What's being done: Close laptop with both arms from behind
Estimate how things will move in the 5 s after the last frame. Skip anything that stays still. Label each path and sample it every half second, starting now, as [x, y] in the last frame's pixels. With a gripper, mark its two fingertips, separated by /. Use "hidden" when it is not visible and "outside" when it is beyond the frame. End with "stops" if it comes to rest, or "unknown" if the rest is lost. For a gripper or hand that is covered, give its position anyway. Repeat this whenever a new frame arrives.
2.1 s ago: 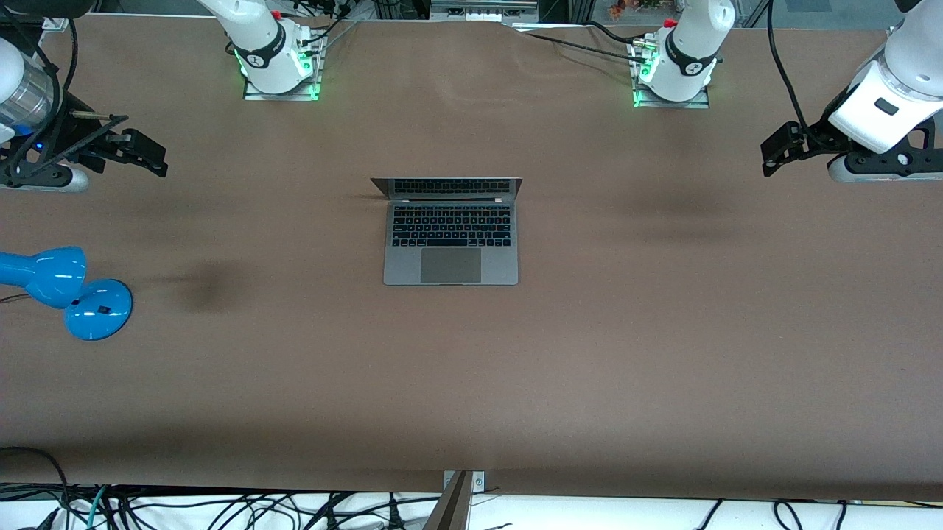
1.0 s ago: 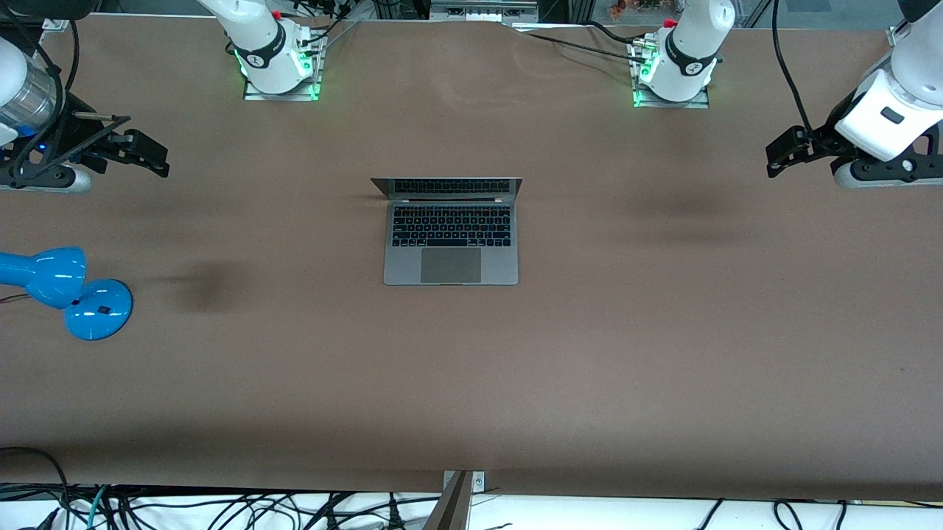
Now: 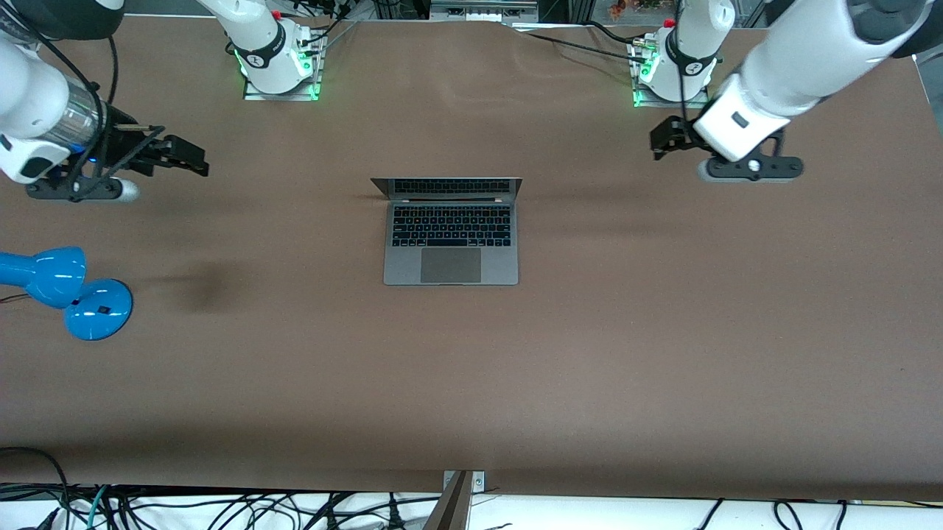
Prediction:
robot's left gripper: [657, 155]/[709, 155] [595, 149]/[646, 144] [553, 159]/[601, 153] [523, 147]/[569, 140] [504, 135]/[528, 131] [506, 146]/[506, 145] [502, 161]/[503, 161] [509, 184]/[510, 184] [514, 207]/[515, 207] [516, 222]/[516, 222] [513, 236]/[513, 236]
robot's right gripper: [156, 172]/[206, 171] [233, 174]/[283, 165] [290, 175]/[331, 168] [352, 161]/[364, 161] [377, 162]/[378, 162] [381, 165]/[381, 165] [383, 174]/[384, 174] [387, 191]/[389, 191] [385, 207]/[387, 207] [378, 219]/[380, 218] [383, 236]/[385, 236]

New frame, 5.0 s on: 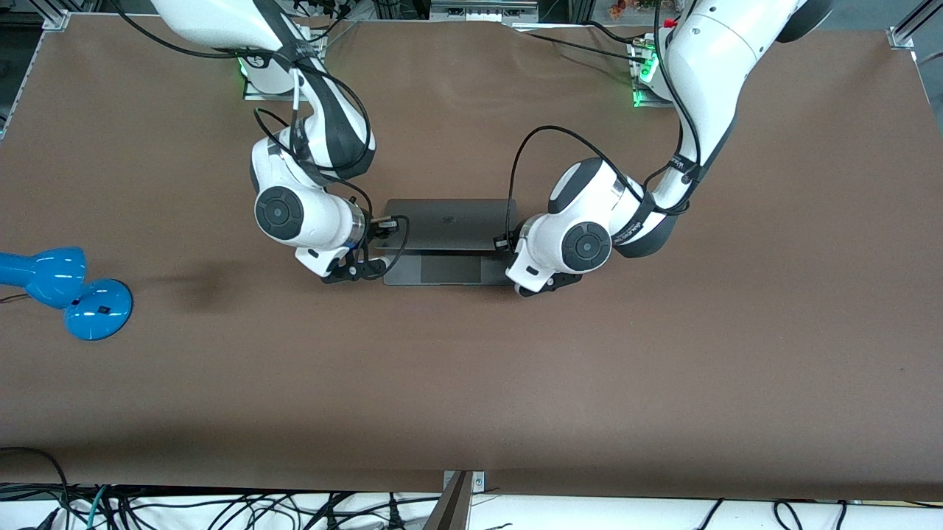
robot's left gripper: [513, 235]/[513, 235] [511, 245]/[511, 245] [505, 249]/[505, 249] [505, 252]/[505, 252] [504, 254]/[504, 254] [504, 254]/[504, 254] [509, 260]/[527, 255] [553, 230]/[599, 222] [660, 201]/[712, 197] [697, 151]/[751, 149] [725, 136]/[779, 139]
robot's right gripper: [383, 235]/[385, 234] [385, 245]/[387, 244] [385, 259]/[387, 259] [385, 266]/[386, 265] [387, 274]/[389, 274] [391, 281]/[395, 280] [353, 271]/[386, 263] [269, 247]/[318, 237] [198, 215]/[251, 220] [156, 194]/[209, 204] [129, 178]/[182, 192]

